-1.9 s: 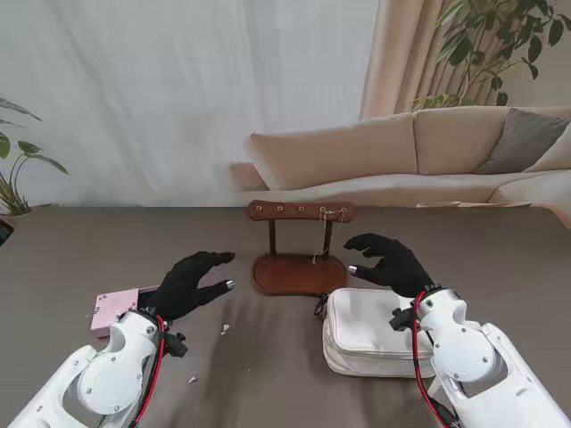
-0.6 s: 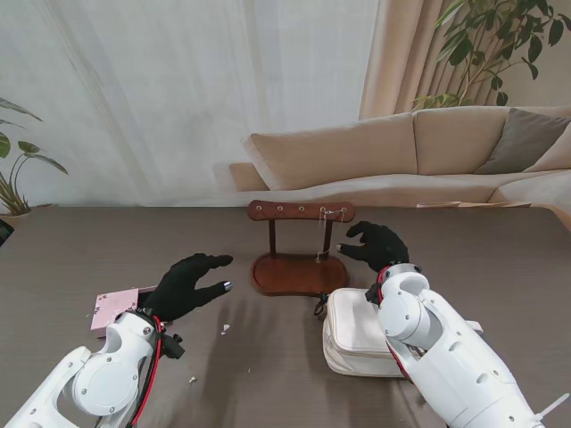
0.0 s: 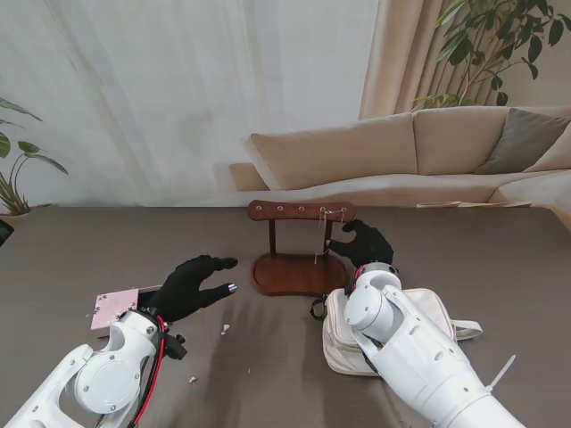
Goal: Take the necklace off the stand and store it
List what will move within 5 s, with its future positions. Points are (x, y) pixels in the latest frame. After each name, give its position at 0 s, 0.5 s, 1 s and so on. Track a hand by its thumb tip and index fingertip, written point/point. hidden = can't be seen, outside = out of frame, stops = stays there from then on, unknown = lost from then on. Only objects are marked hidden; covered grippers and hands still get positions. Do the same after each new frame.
left hand: (235, 288)/(237, 261) (237, 289)/(240, 263) (239, 291)/(241, 266) (241, 293)/(243, 269) (242, 293)/(244, 270) stops
right hand: (327, 243)/(344, 228) (328, 237)/(342, 226) (331, 234)/(340, 228) (335, 235)/(338, 232) (337, 233)/(339, 231) (338, 232)/(340, 229) (339, 231)/(341, 229) (339, 232)/(341, 230) (341, 230)/(343, 227) (343, 225)/(345, 222) (344, 220)/(347, 218)

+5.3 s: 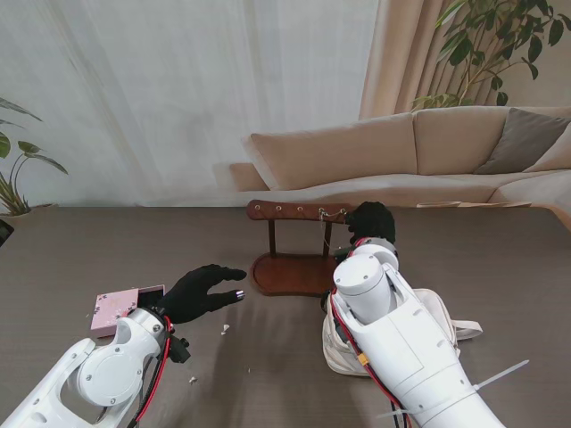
silver necklace: (328, 227) (330, 226) (330, 225) (329, 224) (327, 221) (327, 214) (327, 207) (325, 203) (323, 200) (320, 205) (313, 221)
left hand: (244, 294)/(246, 274) (244, 294)/(246, 274) (243, 294)/(246, 274) (242, 294)/(245, 274) (241, 294)/(244, 275) (241, 295)/(244, 275) (242, 295)/(244, 275) (242, 295)/(244, 275) (242, 295)/(244, 275) (237, 296)/(239, 275) (211, 295)/(213, 272)
right hand: (345, 218)/(348, 215) (344, 211)/(347, 209) (343, 207)/(345, 204) (338, 204)/(341, 201) (335, 199)/(337, 195) (334, 191)/(336, 187) (333, 183)/(336, 178) (329, 177)/(332, 172) (326, 173)/(328, 170) (321, 178)/(323, 175) (315, 192)/(315, 197)

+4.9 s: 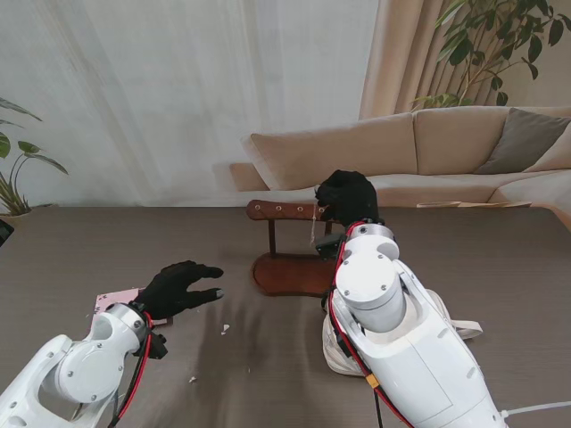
silver necklace: (314, 218) (308, 230) (307, 234) (310, 235) (310, 235) (311, 234) (314, 232) (315, 231) (315, 231) (313, 232) (306, 234)
pink jewelry box: (129, 311) (129, 311) (129, 311) (129, 311) (129, 311) (129, 311) (130, 314) (130, 315) (133, 318) (142, 317) (163, 310)
left hand: (221, 293)/(223, 272) (170, 301)/(170, 273) (149, 319)/(146, 276) (138, 326)/(134, 277) (131, 328)/(126, 280) (133, 329)/(128, 284) (129, 336)/(127, 290) (128, 340)/(129, 291) (132, 345)/(132, 291) (143, 346)/(143, 289) (161, 340)/(167, 281)
right hand: (316, 189)/(317, 194) (310, 203)/(310, 210) (310, 204)/(310, 211) (312, 203)/(312, 210) (313, 202)/(313, 210) (315, 203)/(314, 210) (316, 203)/(316, 210) (318, 202)/(317, 209) (319, 202)/(318, 209) (316, 202)/(315, 209) (309, 203)/(308, 211)

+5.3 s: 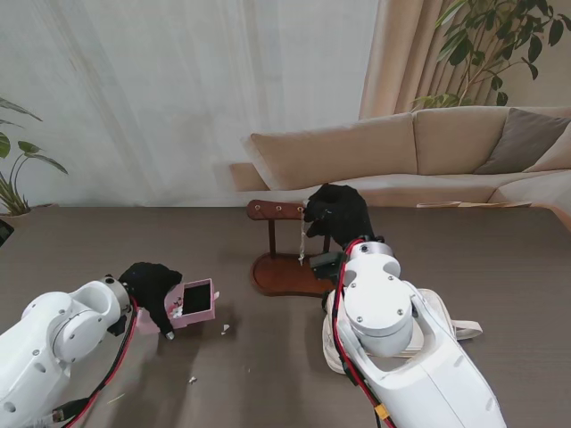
silver necklace: (302, 235) (286, 246) (272, 254) (265, 262) (262, 280) (261, 288) (260, 292) (259, 292) (260, 291) (256, 291) hidden
pink jewelry box: (176, 306) (207, 300) (231, 298) (239, 297) (241, 296) (241, 294) (240, 292) (238, 292) (237, 291) (237, 291) (232, 291)
left hand: (171, 336)/(181, 276) (198, 332)/(214, 269) (219, 331)/(239, 267) (227, 330)/(248, 265) (230, 328)/(250, 263) (230, 326)/(250, 261) (229, 325)/(250, 260) (227, 325)/(248, 260) (229, 323)/(249, 259) (232, 323)/(252, 259) (234, 324)/(252, 259)
right hand: (305, 203)/(304, 211) (288, 214)/(287, 222) (272, 224)/(272, 232) (264, 235)/(264, 243) (262, 254)/(265, 262) (261, 266)/(265, 271) (261, 273)/(267, 277) (273, 275)/(276, 277) (270, 277)/(273, 272) (263, 278)/(267, 270) (252, 280)/(257, 271)

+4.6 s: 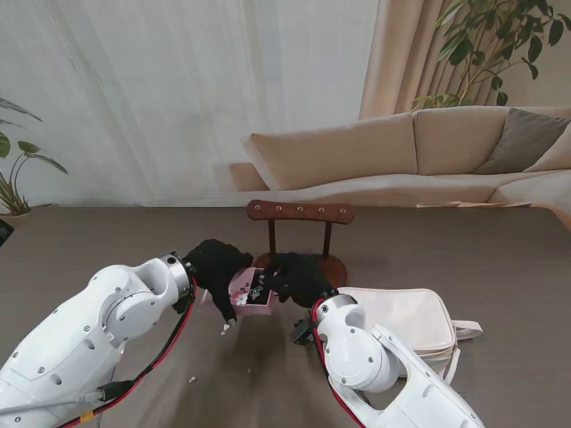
pink jewelry box: (236, 291) (231, 291) (229, 291) (227, 292) (223, 296) (217, 299) (214, 302) (212, 305) stops
left hand: (233, 324)/(252, 259) (234, 324)/(252, 259) (233, 325)/(251, 259) (232, 326)/(249, 260) (227, 331)/(244, 265) (222, 334)/(237, 268) (220, 337)/(235, 271) (219, 340)/(233, 273) (218, 340)/(232, 273) stops
right hand: (261, 278)/(266, 270) (249, 280)/(254, 271) (244, 281)/(249, 271) (262, 267)/(260, 268) (303, 284)/(302, 270) (341, 317)/(338, 284) (365, 342)/(359, 290) (366, 350)/(360, 292) (367, 360)/(357, 296) (361, 350)/(355, 303) (355, 342)/(345, 300)

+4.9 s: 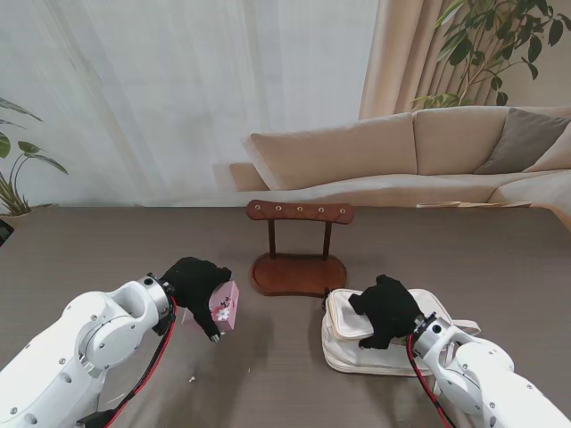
pink jewelry box: (211, 305) (201, 304) (194, 306) (187, 306) (182, 307) (178, 307) (176, 308) (177, 308) (179, 309) (182, 309) (190, 310)
white zippered bag: (386, 332) (375, 329) (351, 335) (336, 337) (326, 338) (315, 337) (302, 335) (297, 333) stops
left hand: (216, 340)/(230, 273) (209, 339)/(222, 272) (201, 340)/(214, 273) (194, 340)/(206, 273) (190, 341)/(200, 274) (186, 341)/(196, 274) (186, 341)/(194, 274) (187, 341)/(195, 274) (189, 341)/(197, 275) (191, 342)/(200, 275) (199, 343)/(209, 276)
right hand: (360, 344)/(350, 300) (343, 338)/(331, 302) (320, 343)/(305, 311) (303, 345)/(288, 314) (289, 347)/(273, 317) (275, 344)/(260, 313) (260, 341)/(246, 311) (255, 335)/(243, 309) (269, 330)/(257, 308) (291, 324)/(279, 305) (292, 298)/(282, 279)

